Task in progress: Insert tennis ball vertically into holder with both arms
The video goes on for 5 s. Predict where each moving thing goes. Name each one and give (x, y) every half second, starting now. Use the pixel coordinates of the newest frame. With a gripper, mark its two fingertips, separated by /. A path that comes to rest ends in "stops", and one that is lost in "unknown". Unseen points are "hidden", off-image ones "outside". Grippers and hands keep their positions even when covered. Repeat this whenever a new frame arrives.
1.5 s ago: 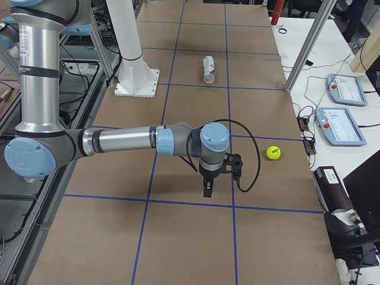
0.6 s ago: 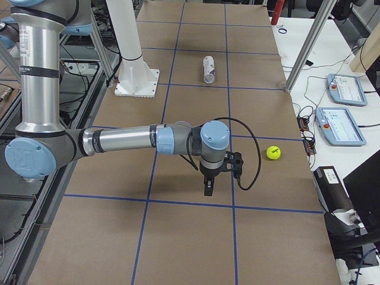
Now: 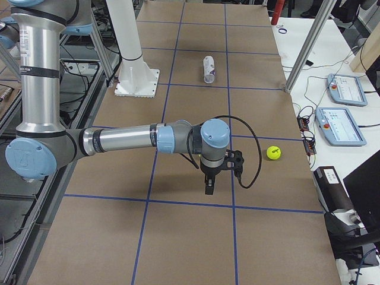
robot's left gripper: outside (233, 7)/(225, 10) (230, 28)/(219, 29) (228, 45)/(215, 46) (221, 59)/(209, 60) (219, 68)/(206, 69) (220, 71)/(207, 71) (220, 74)/(207, 74) (218, 75)/(206, 75) (217, 76)/(204, 76) (216, 77)/(203, 77)

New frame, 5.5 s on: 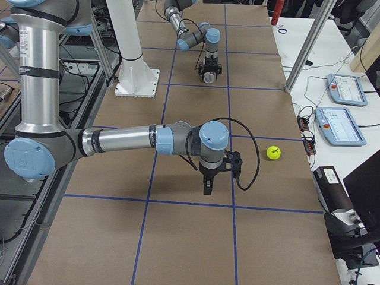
clear tennis ball can: (209, 69) (209, 69) (209, 69) (211, 66) (214, 62) (218, 59) (223, 55) (227, 53) stops
robot's left gripper: (215, 79)/(202, 79) (215, 80)/(202, 80) (214, 81)/(203, 81) (217, 77)/(206, 78) (221, 69)/(209, 70) (228, 60)/(216, 63) (236, 50)/(225, 54) (239, 44)/(229, 48) (240, 40)/(231, 43) (241, 37)/(232, 41) (240, 41)/(232, 43)
robot's right gripper: (208, 170)/(207, 191) (208, 170)/(207, 191) (208, 170)/(207, 190) (209, 169)/(209, 190) (210, 166)/(209, 187) (211, 164)/(210, 185) (212, 162)/(212, 183) (214, 160)/(214, 181) stops

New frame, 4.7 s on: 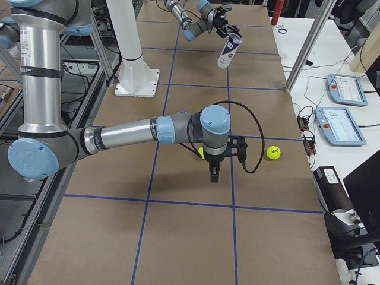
clear tennis ball can: (229, 51) (227, 54) (225, 57) (223, 59) (221, 61) (218, 62) (216, 63) (215, 64) stops
robot's left gripper: (241, 38)/(233, 41) (239, 42)/(231, 44) (235, 45)/(227, 46) (234, 46)/(226, 48) (230, 49)/(222, 51) (228, 48)/(220, 50) (226, 50)/(217, 52) (224, 51)/(216, 53) (224, 52)/(215, 54) stops

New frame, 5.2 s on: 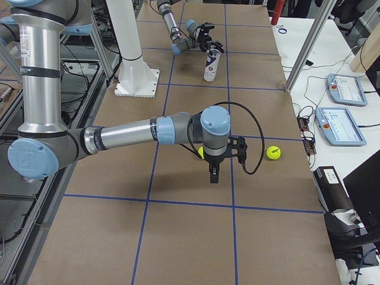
robot's left gripper: (223, 53)/(212, 55) (223, 52)/(212, 55) (223, 50)/(212, 52) (218, 40)/(207, 42) (213, 41)/(202, 43) (210, 50)/(200, 53) (210, 53)/(200, 56) stops
robot's right gripper: (214, 159)/(214, 180) (214, 158)/(214, 179) (214, 159)/(214, 179) (214, 159)/(214, 179) (214, 159)/(214, 180) (214, 159)/(215, 180) (218, 155)/(220, 175) (215, 147)/(217, 165) (212, 141)/(212, 157) (210, 140)/(211, 155) (206, 144)/(208, 158)

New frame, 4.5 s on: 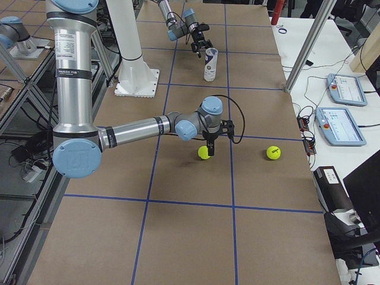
yellow tennis ball: (205, 153) (205, 152) (205, 152) (205, 151) (213, 140) (220, 129) (223, 121) (223, 116) (223, 114) (223, 112) (224, 106)
robot's left gripper: (211, 56)/(200, 58) (211, 56)/(201, 58) (211, 56)/(201, 58) (211, 55)/(201, 58) (211, 56)/(200, 58) (211, 59)/(201, 62) (210, 63)/(200, 65) (211, 66)/(200, 68) stops
robot's right gripper: (209, 140)/(210, 155) (206, 144)/(207, 158) (204, 146)/(205, 160) (205, 147)/(207, 157) (213, 136)/(214, 146) (221, 123)/(223, 134) (222, 115)/(225, 126) (222, 110)/(225, 121) (222, 109)/(225, 120) (223, 107)/(226, 118) (223, 101)/(227, 112)

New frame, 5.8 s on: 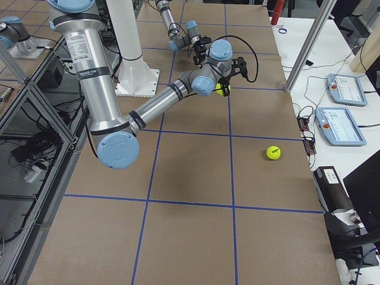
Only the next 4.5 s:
yellow tennis ball: (223, 89) (221, 81) (220, 76) (218, 69) (215, 60) (214, 53) (216, 48) (217, 43) (219, 43) (220, 45)
robot's right gripper: (222, 83)/(225, 94) (219, 75)/(222, 86) (218, 70)/(221, 81) (217, 65)/(220, 75) (214, 54)/(217, 64) (212, 47)/(215, 57) (212, 42)/(215, 51) (215, 37)/(218, 46) (219, 39)/(222, 48) (219, 41)/(222, 50)

